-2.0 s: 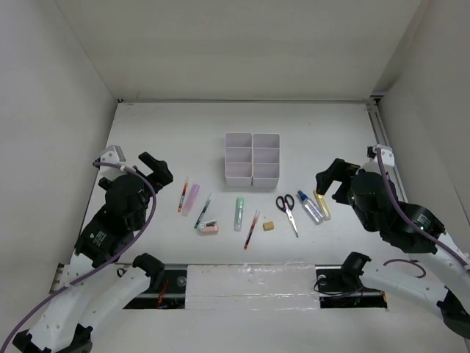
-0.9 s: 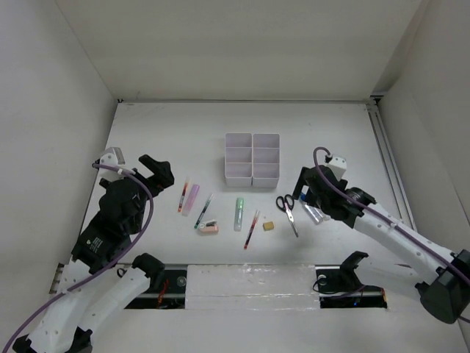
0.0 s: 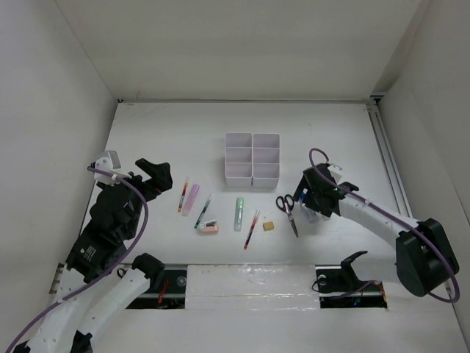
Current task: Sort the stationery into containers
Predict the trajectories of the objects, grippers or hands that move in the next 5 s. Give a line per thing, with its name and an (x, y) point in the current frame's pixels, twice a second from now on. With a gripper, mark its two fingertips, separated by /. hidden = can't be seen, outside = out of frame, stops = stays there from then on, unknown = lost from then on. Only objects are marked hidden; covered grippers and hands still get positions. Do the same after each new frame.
clear spray bottle with blue cap: (308, 207) (305, 208) (303, 207) (305, 197) (294, 185) (261, 193) (240, 199) (235, 195) (233, 194) (227, 179) (225, 147)
robot's left gripper: (141, 174)/(168, 163) (139, 174)/(166, 163) (139, 174)/(166, 163) (143, 174)/(170, 163) (170, 166)/(194, 163) (216, 169)/(229, 182) (230, 174)/(237, 186) (234, 180)/(236, 184) (233, 179)/(235, 182) (225, 167)/(228, 169) (220, 135)/(225, 135)
robot's right gripper: (297, 199)/(318, 209) (301, 204)/(313, 210) (299, 208)/(306, 211) (300, 202)/(307, 206) (294, 184)/(301, 186) (254, 199)/(258, 196) (236, 206)/(239, 202) (231, 201)/(233, 196) (229, 200)/(232, 195) (227, 202)/(234, 189) (260, 195)/(275, 186)

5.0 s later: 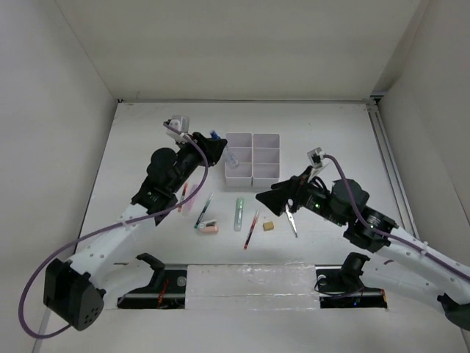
clear spray bottle with blue cap: (225, 149) (231, 128) (235, 129) hidden (237, 143) (245, 143) (241, 143) stops
robot's left gripper: (219, 138)/(224, 139) (223, 118)/(229, 117) (228, 117)/(233, 116) (229, 117)/(234, 117) (225, 122)/(242, 120) (216, 111)/(241, 107) (177, 140)/(202, 127) (160, 168)/(185, 154) (168, 171)/(195, 162) (174, 170)/(200, 165) (180, 169)/(206, 166)
robot's right gripper: (256, 195)/(271, 186) (279, 199)/(293, 190) (280, 201)/(295, 193) (281, 202)/(296, 194) (281, 200)/(297, 193) (292, 181)/(315, 190) (295, 190)/(316, 200) (295, 196)/(307, 201) (293, 200)/(302, 202) (295, 201)/(295, 201) (295, 200)/(295, 200)

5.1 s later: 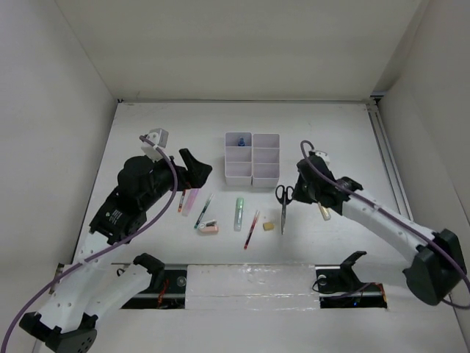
black-handled scissors: (283, 205) (261, 189) (248, 188) (242, 190) (246, 175) (255, 147) (265, 120) (267, 121) (268, 123) hidden (263, 140)
robot's left gripper: (186, 168)/(211, 167) (236, 179)/(249, 186) (241, 176)/(252, 184) (247, 180)/(248, 180) (243, 168)/(244, 168) (252, 120)/(254, 121) (268, 110)/(270, 111) (271, 112)/(272, 113) (270, 116)/(272, 117) (259, 119)/(278, 129) (239, 84)/(264, 81)
robot's right gripper: (295, 195)/(295, 195) (272, 175)/(272, 175) (257, 172)/(257, 172) (251, 175)/(251, 175) (248, 167)/(273, 168) (280, 175)/(303, 177) (286, 182)/(310, 184) (298, 185)/(320, 186) (298, 186)/(320, 186) (298, 182)/(321, 184) (311, 183)/(334, 196)

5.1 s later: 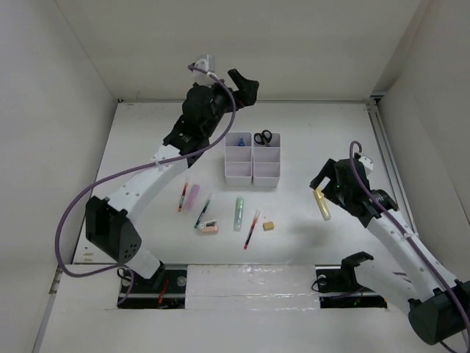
yellow highlighter: (322, 204) (322, 204) (320, 204) (311, 196) (298, 178) (275, 185) (257, 197) (252, 184) (251, 168) (243, 142) (243, 144)
robot's left gripper: (231, 88)/(256, 82) (189, 119)/(215, 107) (199, 124)/(226, 118) (205, 123)/(231, 120) (244, 155)/(258, 164) (252, 164)/(257, 180) (258, 165)/(257, 181) (257, 172)/(256, 180) (257, 162)/(257, 164) (244, 131)/(247, 132) (240, 126)/(243, 127)
robot's right gripper: (313, 182)/(335, 196) (311, 193)/(331, 207) (313, 205)/(326, 213) (304, 202)/(308, 203) (292, 186)/(294, 186) (272, 192)/(273, 191) (254, 210)/(255, 208) (248, 196)/(248, 195) (247, 194)/(253, 184) (288, 183)/(305, 181) (297, 194)/(314, 191)

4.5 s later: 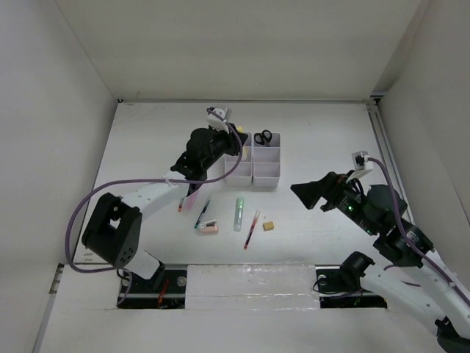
yellow highlighter: (242, 143) (243, 144) (243, 145) (241, 149) (234, 157) stops
robot's left gripper: (243, 133)/(246, 134) (240, 128)/(243, 129) (246, 132)/(249, 133) (240, 135)/(252, 138) (226, 122)/(252, 125) (175, 153)/(200, 141) (157, 171)/(184, 158) (160, 173)/(187, 161) (160, 174)/(187, 162) (194, 178)/(217, 175) (221, 180)/(239, 180)
robot's right gripper: (291, 185)/(309, 183) (297, 195)/(314, 192) (297, 197)/(314, 193) (296, 199)/(313, 194) (284, 198)/(303, 195) (239, 207)/(265, 208) (225, 212)/(249, 215) (230, 217)/(248, 219) (237, 218)/(242, 218) (239, 205)/(245, 204) (237, 204)/(243, 203)

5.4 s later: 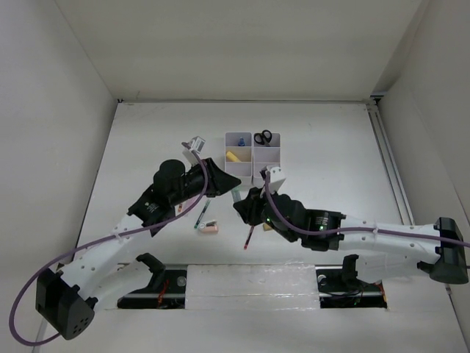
green highlighter: (236, 196) hidden hidden hidden hidden (237, 155) stops
robot's left gripper: (236, 180)/(239, 180) (242, 157)/(245, 157) (233, 134)/(237, 133) (227, 136)/(240, 134) (209, 128)/(236, 124) (193, 157)/(221, 160) (175, 183)/(200, 187) (180, 190)/(204, 194) (183, 188)/(205, 191) (186, 193)/(205, 196) (189, 196)/(203, 198)
robot's right gripper: (235, 203)/(240, 201) (248, 195)/(272, 193) (278, 200)/(298, 201) (274, 206)/(294, 205) (267, 208)/(289, 205) (264, 208)/(286, 202) (262, 216)/(282, 206) stops

